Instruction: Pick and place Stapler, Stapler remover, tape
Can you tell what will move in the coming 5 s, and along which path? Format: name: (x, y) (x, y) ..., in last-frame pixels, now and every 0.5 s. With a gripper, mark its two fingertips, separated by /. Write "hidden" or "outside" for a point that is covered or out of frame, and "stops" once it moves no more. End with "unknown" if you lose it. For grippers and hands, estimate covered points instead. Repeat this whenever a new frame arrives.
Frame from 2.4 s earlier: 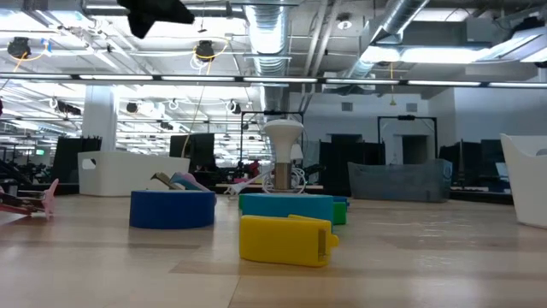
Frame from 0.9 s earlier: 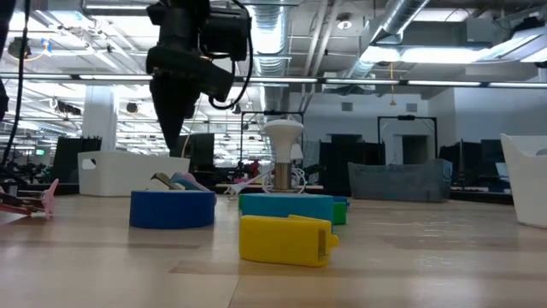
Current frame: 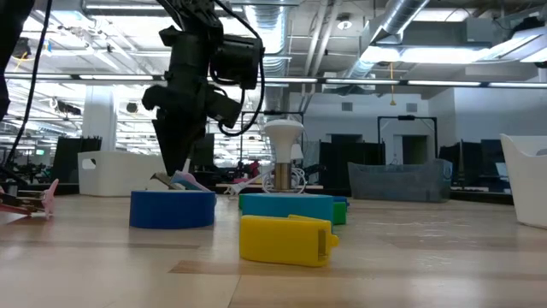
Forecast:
beige staple remover: (168, 184) (163, 184) (159, 183) (157, 166) (155, 138) (154, 109) (142, 134) hidden hidden hidden hidden
robot's left gripper: (175, 178)/(172, 177) (169, 198)/(165, 199) (167, 198)/(167, 198) (172, 176)/(171, 176) (188, 103)/(189, 103) (165, 101)/(166, 101) (146, 146)/(147, 146) (142, 168)/(143, 168) (136, 170)/(143, 172) (155, 144)/(161, 144) (182, 86)/(184, 84)

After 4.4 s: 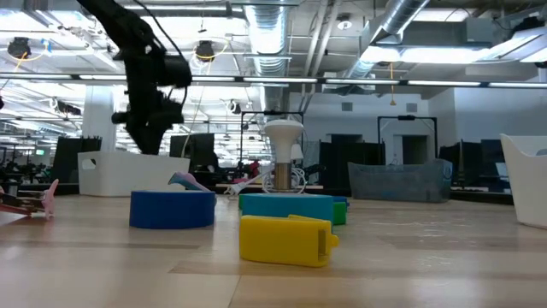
robot's left gripper: (148, 156)/(155, 157) (177, 93)/(180, 91) (221, 75)/(221, 75) (222, 89)/(223, 89) (217, 74)/(218, 73) (225, 53)/(225, 53) (245, 9)/(245, 9) outside outside outside outside

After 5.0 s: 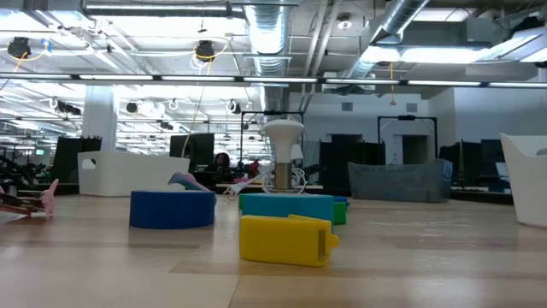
teal tape roll: (287, 214) (287, 214) (287, 214) (287, 214) (286, 214) (284, 214) (280, 215) (280, 216) (285, 215) (279, 215) (276, 216)
green mini stapler: (324, 212) (324, 212) (324, 212) (324, 212) (322, 212) (317, 213) (311, 213) (310, 213) hidden (315, 214) (315, 214)
robot's right gripper: outside outside outside outside (278, 81)/(284, 97) (299, 145)/(304, 154) (295, 201)/(299, 205) (293, 207)/(296, 209) (299, 218)/(300, 219) (265, 179)/(265, 179) (270, 177)/(271, 180)

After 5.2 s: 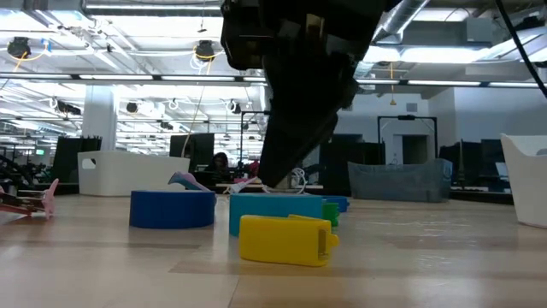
teal tape roll: (276, 216) (276, 216) (277, 215) (275, 210) (268, 166) (272, 93) (299, 56) (323, 78) (355, 104) (368, 139) (385, 133)
green mini stapler: (315, 214) (315, 214) (316, 214) (317, 214) (322, 213) (330, 212) stops
robot's left gripper: outside outside outside outside outside outside outside outside (227, 14)/(227, 14) stops
robot's right gripper: (265, 177)/(268, 183) (270, 183)/(274, 187) (280, 197)/(282, 201) (273, 249)/(276, 247) (261, 203)/(262, 203) (267, 88)/(268, 89) (296, 68)/(296, 69) (320, 85)/(320, 85) (351, 112)/(351, 112) (368, 145)/(369, 146) (380, 151)/(381, 151)

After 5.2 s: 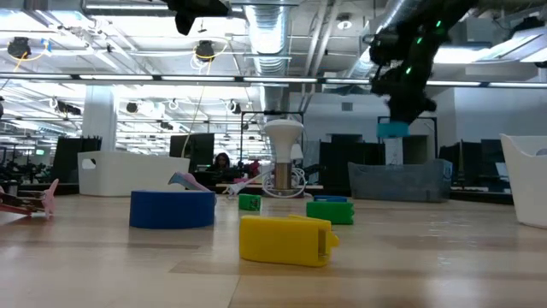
teal tape roll: (392, 130) (450, 73) (526, 62) hidden hidden hidden hidden hidden hidden hidden hidden
robot's right gripper: (393, 137)/(394, 137) (451, 87)/(452, 88) (537, 80)/(540, 81) outside outside outside outside (435, 84)/(438, 98) (372, 75)/(370, 90) (365, 138)/(357, 143) (348, 177)/(337, 177)

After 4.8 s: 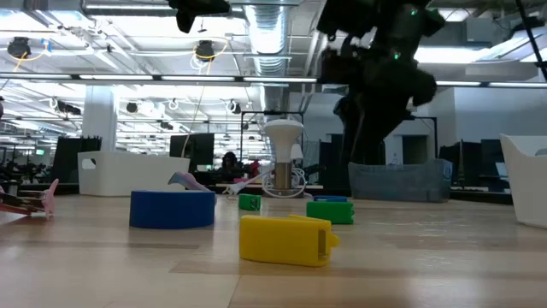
blue mini stapler: (331, 204) (331, 204) (331, 204) (345, 204) (356, 203) (360, 201) (364, 199) (371, 200) (377, 200) (380, 200) (383, 201)
robot's right gripper: (353, 164)/(342, 164) (336, 185)/(325, 185) (328, 180)/(318, 181) (326, 211)/(317, 210) (329, 192)/(324, 193) (357, 181)/(347, 186) (373, 181)/(358, 187) (370, 194)/(357, 199) (359, 199)/(356, 200) (359, 199)/(356, 200) (375, 187)/(363, 193)

